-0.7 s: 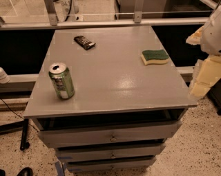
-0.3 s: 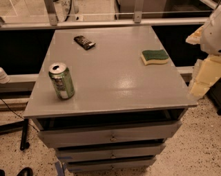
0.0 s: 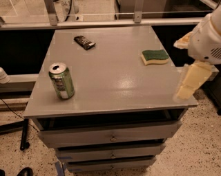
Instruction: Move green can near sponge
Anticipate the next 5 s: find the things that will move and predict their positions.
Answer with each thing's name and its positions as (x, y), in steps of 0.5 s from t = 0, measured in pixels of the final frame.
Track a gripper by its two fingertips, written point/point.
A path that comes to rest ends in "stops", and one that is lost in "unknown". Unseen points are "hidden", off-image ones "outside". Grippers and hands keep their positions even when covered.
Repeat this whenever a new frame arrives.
green soda can: (62, 81) (62, 81) (62, 81) (62, 81) (62, 81) (62, 81) (61, 81) (68, 78) (82, 74) (103, 71) (118, 72)
robot gripper: (176, 100)/(174, 45) (141, 106)/(144, 58) (115, 106)/(122, 62) (94, 101)/(105, 63) (72, 97)/(88, 63) (61, 93)/(76, 67) (51, 89)/(64, 70) (59, 85)/(71, 68) (74, 80)/(85, 63) (95, 79)/(106, 60) (111, 80)/(122, 61)

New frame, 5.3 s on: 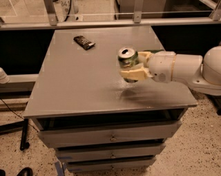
green soda can: (129, 65) (156, 53) (178, 49) (177, 51) (175, 53) (173, 55) stops
robot gripper: (120, 73)/(134, 54) (146, 59)/(163, 44) (166, 54)/(185, 43) (165, 54)/(183, 45) (164, 55)/(181, 47) (163, 57)/(179, 49) (162, 58)/(178, 50) (161, 60)/(178, 49) (157, 67)/(177, 46) (169, 67)/(190, 40) (192, 66)/(216, 32)

